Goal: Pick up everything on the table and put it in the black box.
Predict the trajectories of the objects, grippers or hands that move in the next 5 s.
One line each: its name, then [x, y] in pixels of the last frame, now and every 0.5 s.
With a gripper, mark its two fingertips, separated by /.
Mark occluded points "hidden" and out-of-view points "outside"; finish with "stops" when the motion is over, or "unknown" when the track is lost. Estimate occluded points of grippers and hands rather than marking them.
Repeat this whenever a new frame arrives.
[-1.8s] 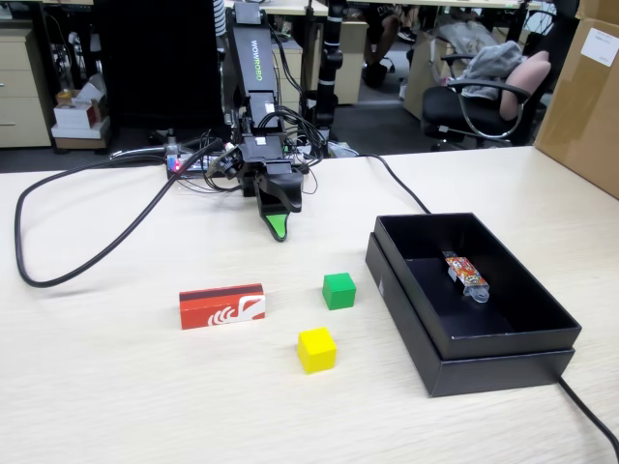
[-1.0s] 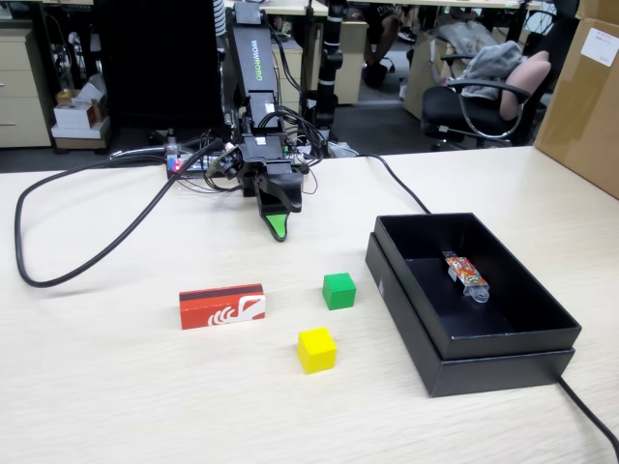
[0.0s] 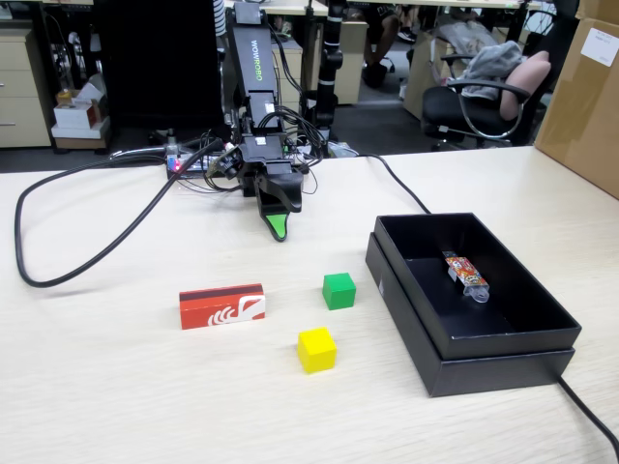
black robot gripper: [280, 240]/[296, 211] [280, 240]/[296, 211] [280, 240]/[296, 211] [280, 240]/[296, 211] [281, 240]/[297, 211] [278, 235]/[295, 214] [284, 207]/[303, 196] [302, 189]/[325, 185] [310, 225]/[336, 239] [318, 260]/[347, 293] [328, 279]/[353, 306]

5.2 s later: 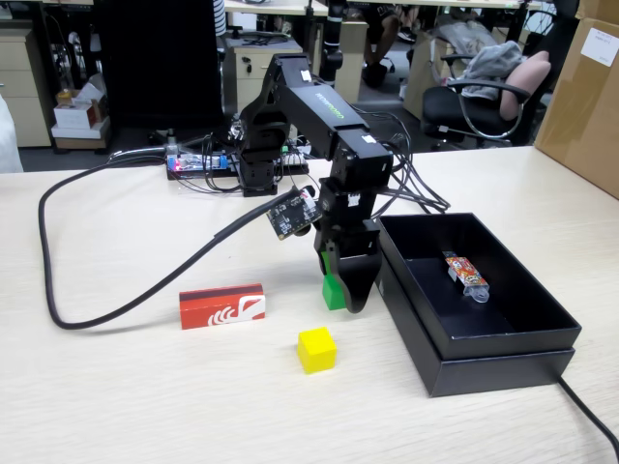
green cube: [339, 291] [340, 243] [341, 194] [358, 133] [406, 167] [419, 190] [414, 222] [402, 265] stops
black robot gripper: [332, 286]/[355, 311] [333, 241]/[353, 261] [334, 196]/[351, 210] [349, 138]/[367, 146] [393, 172]/[417, 180] [406, 194]/[431, 204] [403, 212]/[431, 225] [391, 205]/[434, 210] [343, 178]/[378, 173] [272, 246]/[294, 263] [239, 268]/[256, 283]

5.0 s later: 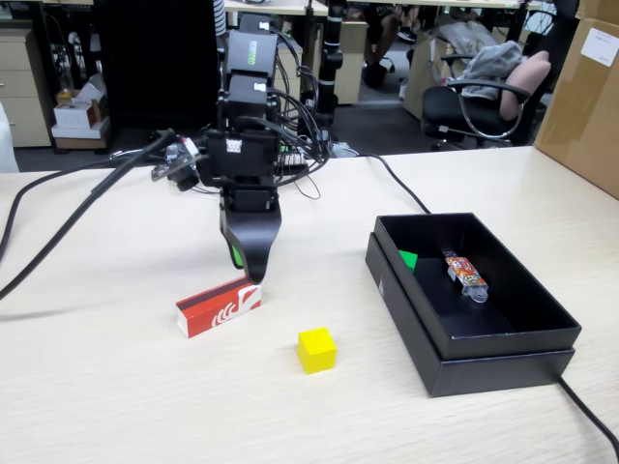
red and white carton: [219, 305] [219, 305] [217, 303] [214, 299] [265, 271] [329, 237] [393, 203] [440, 223] [429, 250] [430, 283] [430, 283]
black robot gripper: [239, 268]/[256, 283] [223, 265]/[235, 281] [220, 277]/[230, 295] [221, 294]/[229, 314] [269, 270]/[282, 288] [329, 235]/[348, 251] [389, 200]/[414, 213] [436, 217]/[465, 229] [427, 243]/[453, 260] [427, 228]/[480, 235] [377, 256]/[419, 269]

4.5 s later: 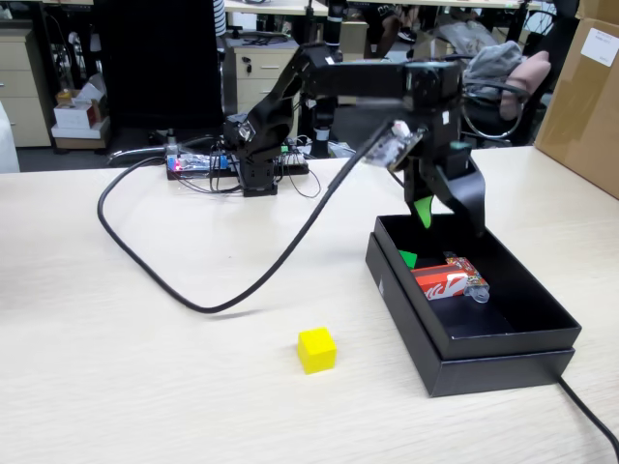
yellow cube: [316, 350] [316, 350] [316, 350] [316, 349] [316, 348] [315, 347] [303, 326] [310, 231] [355, 202] [423, 188] [436, 225]
black robot gripper: [427, 228]/[480, 235] [377, 256]/[419, 269] [328, 284]/[358, 304] [301, 307]/[322, 332] [306, 324]/[324, 350] [311, 340]/[326, 367] [299, 321]/[310, 345] [305, 231]/[318, 250] [348, 203]/[369, 216] [415, 190]/[444, 199] [427, 224]/[455, 240]

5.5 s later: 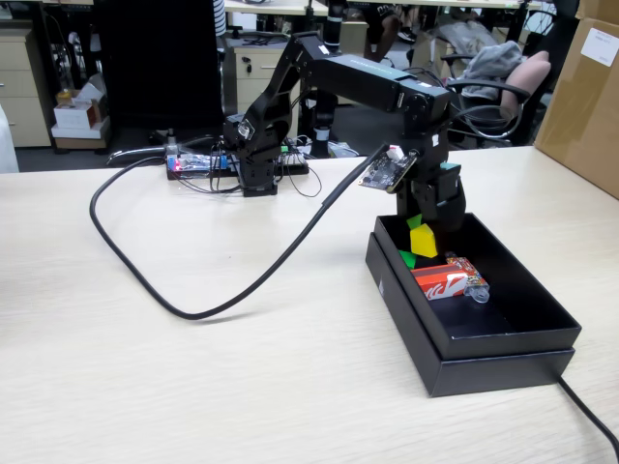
yellow cube: [426, 240] [426, 256] stops
black robot gripper: [417, 237]/[442, 254] [423, 228]/[465, 233] [361, 227]/[396, 228] [321, 234]/[350, 235] [290, 243]/[314, 245] [281, 236]/[304, 228] [280, 240]/[302, 219] [280, 241]/[301, 216] stops

